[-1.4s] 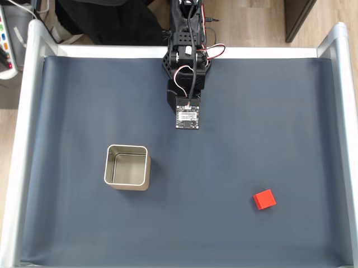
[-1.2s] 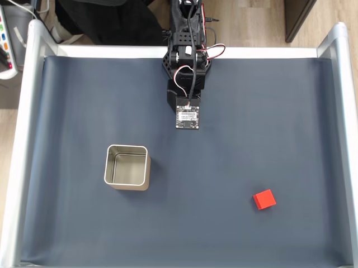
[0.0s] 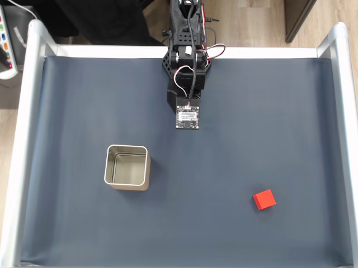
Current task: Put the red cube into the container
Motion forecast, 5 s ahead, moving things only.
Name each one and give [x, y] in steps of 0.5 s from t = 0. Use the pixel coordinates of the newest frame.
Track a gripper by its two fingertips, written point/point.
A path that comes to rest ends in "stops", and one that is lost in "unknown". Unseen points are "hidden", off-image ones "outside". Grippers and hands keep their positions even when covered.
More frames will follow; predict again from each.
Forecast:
red cube: [265, 199] [265, 199] [265, 199] [265, 199] [265, 199] [265, 200] [265, 200] [264, 202] [265, 222] [192, 194] [154, 176]
black robot gripper: [184, 116]/[189, 116] [184, 116]/[189, 116] [206, 139]/[212, 139] [227, 163]/[236, 161] [242, 180]/[254, 178] [248, 189]/[261, 185] [253, 199]/[268, 192] [255, 206]/[271, 199] [255, 227]/[274, 220] [177, 193]/[208, 195] [141, 175]/[169, 181]

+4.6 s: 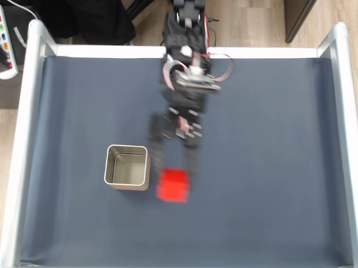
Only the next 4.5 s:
red cube: [173, 185] [150, 174] [126, 162] [119, 161] [123, 167] [128, 174] stops
black robot gripper: [158, 184]/[191, 187] [137, 173]/[164, 179] [116, 162]/[136, 171] [123, 157]/[138, 165] [148, 154]/[159, 160] [174, 152]/[180, 155] [181, 136]/[187, 138] [185, 118]/[189, 118] stops

